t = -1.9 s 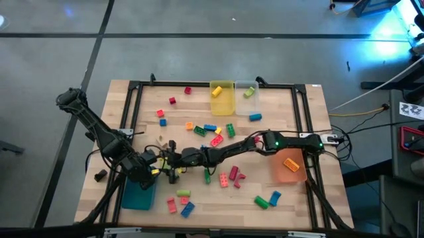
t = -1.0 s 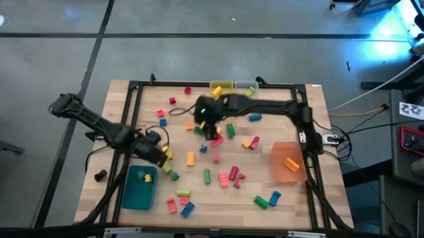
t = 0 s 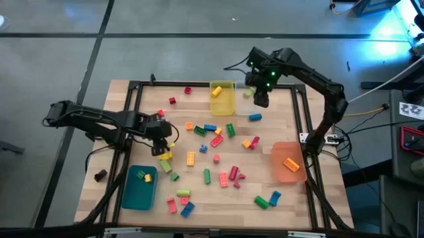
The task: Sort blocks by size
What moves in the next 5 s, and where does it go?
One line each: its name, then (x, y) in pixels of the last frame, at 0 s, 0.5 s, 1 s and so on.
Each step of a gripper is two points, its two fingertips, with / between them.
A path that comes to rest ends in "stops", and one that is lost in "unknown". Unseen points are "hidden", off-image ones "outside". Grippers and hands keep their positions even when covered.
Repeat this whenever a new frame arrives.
robot's left gripper: (166, 133)/(167, 141) (173, 136)/(173, 144) (166, 137)/(168, 144) (164, 140)/(166, 146) (167, 142)/(168, 143) (199, 124)/(199, 126) (229, 98)/(229, 99) (232, 102)/(232, 103) (233, 102)/(233, 103) (233, 101)/(233, 103) (228, 93)/(229, 99)
robot's right gripper: (255, 104)/(257, 96) (258, 122)/(259, 113) (258, 131)/(257, 123) (258, 131)/(257, 122) (258, 123)/(257, 114) (257, 130)/(258, 121) (240, 115)/(243, 106) (235, 108)/(237, 98) (229, 108)/(231, 97) (229, 105)/(229, 103) (236, 98)/(236, 96)

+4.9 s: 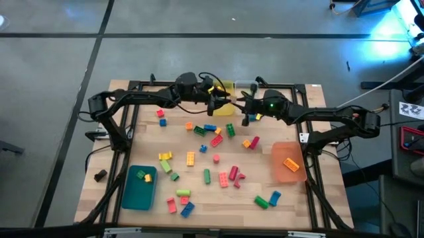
plain wooden block: (234, 100) hidden hidden hidden (242, 104) stops
small dark red block: hidden (172, 100) hidden hidden hidden hidden hidden hidden hidden (156, 150) (142, 170)
robot's left gripper: (230, 96)/(231, 102) (217, 89)/(219, 94) (193, 89)/(197, 94) (174, 96)/(177, 102) (173, 98)/(176, 103) (171, 99)/(173, 103) (172, 100)/(173, 101) (174, 101)/(174, 101) (168, 121)/(168, 121) (158, 150)/(158, 150) (142, 169)/(142, 169)
robot's right gripper: (232, 100)/(233, 98) (246, 95)/(247, 93) (244, 102)/(245, 99) stops

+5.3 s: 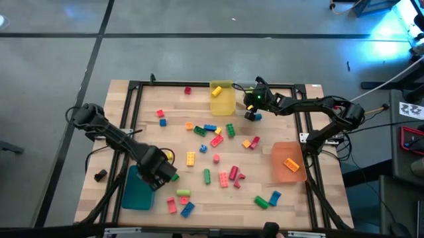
robot's left gripper: (145, 173)/(146, 175) (146, 172)/(148, 177) (174, 154)/(174, 158) (191, 120)/(191, 124) (191, 98)/(192, 101) (191, 97)/(192, 100) (191, 97)/(192, 100) (191, 97)/(192, 100) (191, 97)/(192, 100) (193, 102)/(195, 105) (200, 118)/(200, 122)
robot's right gripper: (244, 102)/(247, 97) (243, 101)/(247, 92) (237, 106)/(240, 98) (237, 123)/(242, 116) (230, 128)/(237, 121) (227, 132)/(234, 125) (229, 131)/(233, 128) (239, 137)/(243, 133) (276, 149)/(280, 144) (286, 155)/(291, 148) (287, 157)/(293, 148)

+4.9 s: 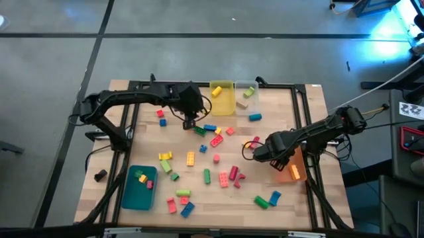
pink cylinder block: (217, 159) (217, 159) (217, 159) (217, 159) (217, 159) (221, 147) (227, 116) (221, 98) (224, 102) (226, 104) (226, 104)
robot's left gripper: (199, 114)/(199, 117) (207, 133)/(205, 141) (213, 150)/(209, 157) (219, 156)/(215, 163) (219, 157)/(216, 162) (226, 146)/(224, 150) (230, 112)/(229, 117) (224, 95)/(225, 100) (223, 92)/(225, 98) (220, 97)/(221, 103) (220, 103)/(221, 109)
robot's right gripper: (287, 157)/(292, 148) (286, 156)/(291, 147) (285, 153)/(290, 144) (280, 155)/(285, 145) (277, 156)/(281, 146) (276, 155)/(280, 145) (273, 155)/(276, 145) (261, 153)/(262, 142) (257, 148)/(256, 137) (256, 144)/(254, 134) (257, 147)/(253, 138)

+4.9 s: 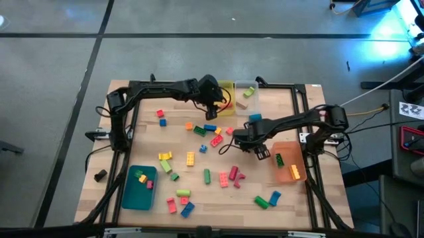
long green brick: (200, 131) (200, 131) (200, 131) (200, 131) (200, 131) hidden (200, 131) (200, 131) (205, 131) (213, 132) (219, 134)
robot's left gripper: (220, 102)/(221, 108) (220, 103)/(220, 109) (220, 103)/(220, 109) (220, 104)/(221, 110) (220, 107)/(220, 113) (216, 118)/(216, 124) (202, 126)/(200, 132) (201, 127)/(199, 133) (199, 129)/(198, 134) (206, 129)/(205, 134) (222, 132)/(220, 137)
robot's right gripper: (257, 147)/(253, 138) (255, 148)/(252, 139) (254, 146)/(253, 142) (258, 143)/(257, 139) (277, 147)/(276, 143) (290, 153)/(290, 149) (290, 154)/(289, 146) (290, 155)/(289, 146) (287, 154)/(287, 146) (260, 143)/(261, 134) (240, 145)/(239, 136)

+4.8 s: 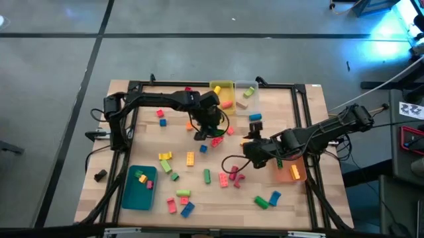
long green brick: (218, 133) (221, 135) (225, 137) (228, 139) hidden hidden hidden (291, 163) stops
long blue brick: hidden hidden hidden hidden hidden hidden hidden (210, 128) (210, 128) (211, 129) (219, 128)
robot's left gripper: (218, 131)/(216, 136) (225, 135)/(223, 139) (228, 139)/(225, 143) (229, 136)/(226, 142) (224, 126)/(222, 135) (223, 121)/(221, 130) (215, 120)/(214, 128) (208, 121)/(207, 128) (208, 123)/(207, 129) (208, 127)/(207, 130) (214, 125)/(214, 128)
robot's right gripper: (244, 147)/(244, 138) (234, 141)/(233, 133) (231, 141)/(230, 133) (231, 142)/(230, 137) (257, 147)/(257, 142) (282, 149)/(282, 144) (286, 154)/(288, 148) (286, 154)/(288, 148) (279, 153)/(280, 146) (257, 142)/(258, 136) (247, 140)/(249, 133)

